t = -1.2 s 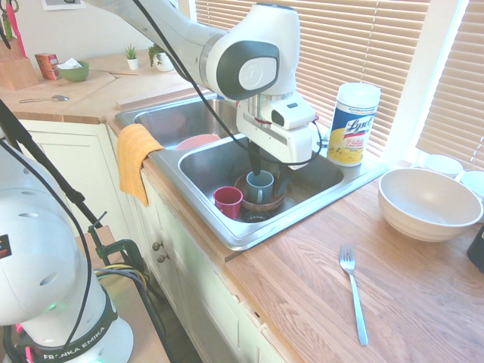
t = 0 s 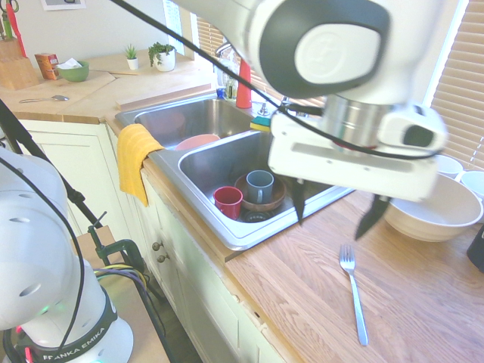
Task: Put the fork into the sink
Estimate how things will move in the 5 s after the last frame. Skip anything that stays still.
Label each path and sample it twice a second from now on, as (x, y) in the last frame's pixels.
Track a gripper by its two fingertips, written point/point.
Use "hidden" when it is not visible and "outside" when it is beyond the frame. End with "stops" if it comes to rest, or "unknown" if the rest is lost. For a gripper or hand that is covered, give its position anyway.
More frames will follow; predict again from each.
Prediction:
silver fork: (354, 292) (354, 292) (354, 292) (354, 292) (353, 292) (347, 292) (343, 286) (330, 243) (302, 190) (273, 183) (266, 203)
gripper: (356, 234)/(306, 221) (383, 279)/(334, 268) (372, 285)/(326, 277) (370, 283)/(326, 276) (359, 282)/(325, 273) (352, 284)/(336, 279) (343, 282)/(342, 282) (343, 233)/(343, 233) (299, 179)/(299, 179) (278, 179)/(278, 179) (270, 199)/(270, 199)

